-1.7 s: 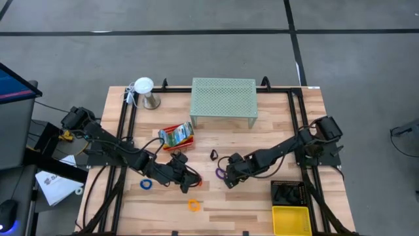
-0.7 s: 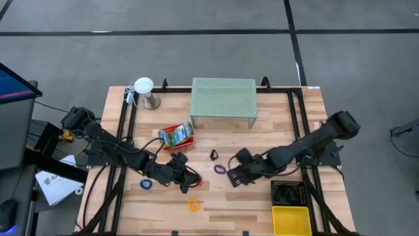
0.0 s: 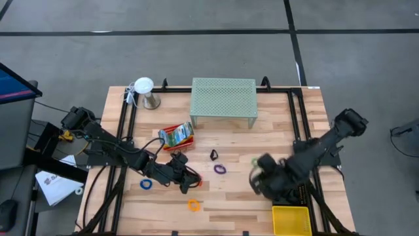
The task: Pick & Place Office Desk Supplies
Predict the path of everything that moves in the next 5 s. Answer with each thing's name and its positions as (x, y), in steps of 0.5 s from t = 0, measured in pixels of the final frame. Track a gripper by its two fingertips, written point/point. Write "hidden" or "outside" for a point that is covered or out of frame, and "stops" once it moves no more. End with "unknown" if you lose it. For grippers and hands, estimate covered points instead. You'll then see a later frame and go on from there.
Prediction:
robot's right gripper: (261, 178)/(261, 178) (294, 196)/(294, 196) (294, 190)/(295, 190) (290, 191)/(294, 190) (286, 194)/(293, 190) (281, 206)/(288, 202) (236, 178)/(243, 173) (218, 144)/(223, 140) (213, 153)/(219, 149) (213, 153)/(217, 150) (216, 156)/(217, 155)

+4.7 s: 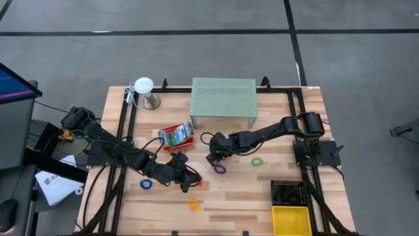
robot's left gripper: (200, 177)/(201, 179) (200, 177)/(201, 179) (200, 177)/(201, 179) (199, 177)/(201, 179) (200, 176)/(201, 178) (200, 174)/(202, 176) (201, 175)/(202, 177) (201, 175)/(202, 177) (180, 194)/(181, 196) (153, 188)/(155, 192) (142, 165)/(146, 171)
robot's right gripper: (213, 154)/(217, 151) (216, 157)/(216, 157) (213, 140)/(213, 140) (238, 186)/(238, 186) (288, 182)/(288, 182) (286, 191)/(286, 191) (283, 192)/(283, 191) (279, 193)/(285, 189) (274, 191)/(280, 187) (268, 178)/(273, 175) (264, 174)/(269, 171)

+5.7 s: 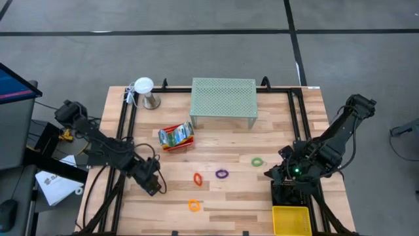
blue hair tie: hidden hidden hidden hidden hidden (198, 177) (206, 156) (206, 157) stops
robot's left gripper: (149, 182)/(155, 189) (149, 185)/(155, 192) (148, 185)/(153, 189) (149, 186)/(149, 186) (170, 201)/(170, 201) (200, 169)/(200, 169) (205, 156)/(205, 156) (205, 155)/(205, 155) (205, 155)/(205, 155) (205, 155)/(205, 155) (204, 165)/(203, 167)
robot's right gripper: (264, 174)/(269, 171) (264, 173)/(270, 170) (265, 173)/(270, 170) (264, 173)/(269, 170) (263, 172)/(268, 169) (242, 170)/(245, 167) (226, 154)/(227, 150) (211, 155)/(212, 152) (207, 156)/(206, 153) (206, 158)/(206, 157) (208, 162)/(208, 162)

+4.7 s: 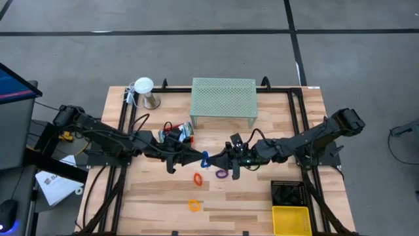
blue hair tie: (205, 159) (209, 159) (218, 170) (241, 196) (277, 215) (288, 225) (287, 221) stops
robot's left gripper: (205, 155)/(205, 156) (201, 176)/(200, 179) (178, 191)/(180, 196) (170, 192)/(173, 197) (171, 186)/(173, 191) (171, 185)/(174, 190) (172, 185)/(175, 189) (173, 183)/(176, 187) (179, 185)/(180, 191) (188, 194)/(188, 203) (191, 197)/(191, 203)
robot's right gripper: (207, 161)/(207, 160) (210, 162)/(210, 162) (219, 166)/(219, 166) (244, 201)/(244, 201) (285, 218)/(285, 218) (293, 231)/(294, 230) (288, 227)/(293, 223) (265, 204)/(269, 200) (252, 185)/(256, 181) stops

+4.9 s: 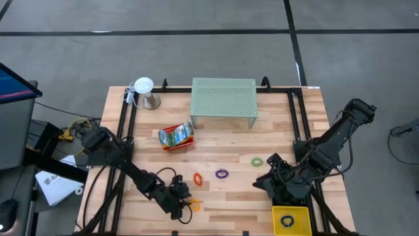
yellow-orange hair tie: (194, 205) (197, 201) (212, 193) (235, 181) (242, 177) (243, 175) (255, 186) (271, 200) hidden hidden hidden
robot's left gripper: (191, 197)/(191, 204) (193, 197)/(193, 198) (207, 191)/(207, 191) (232, 179)/(232, 179) (238, 172)/(238, 172) (238, 172)/(238, 172) (224, 185)/(224, 188) (211, 189)/(212, 194) (211, 189)/(212, 193) (209, 188)/(209, 192) (198, 182)/(199, 186)
robot's right gripper: (253, 185)/(256, 181) (252, 183)/(256, 180) (247, 179)/(250, 175) (243, 175)/(247, 172) (242, 176)/(246, 173) (244, 174)/(245, 174) (250, 179)/(250, 179) (277, 208)/(277, 208) (287, 222)/(288, 221) (284, 222)/(289, 218) (283, 220)/(288, 217)

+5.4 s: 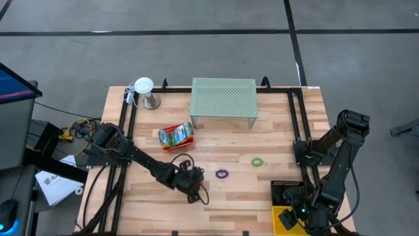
red hair tie: hidden (198, 180) (198, 182) (211, 186) (224, 190) (226, 189) (225, 190) (224, 183) (224, 170) (224, 165) (224, 164)
robot's left gripper: (199, 181)/(200, 185) (199, 183)/(199, 187) (198, 183)/(199, 186) (209, 186)/(209, 186) (225, 190)/(225, 190) (227, 188)/(227, 188) (228, 187)/(228, 187) (228, 187)/(228, 187) (228, 185)/(228, 187) (225, 186)/(225, 190) (221, 161)/(225, 165)
robot's right gripper: (282, 220)/(288, 217) (282, 220)/(288, 217) (281, 220)/(287, 216) (269, 213)/(274, 210) (244, 201)/(247, 197) (229, 188)/(232, 183) (227, 190)/(228, 187) (228, 194)/(228, 194) (231, 197)/(231, 197) (232, 197)/(232, 197) (234, 200)/(234, 198)

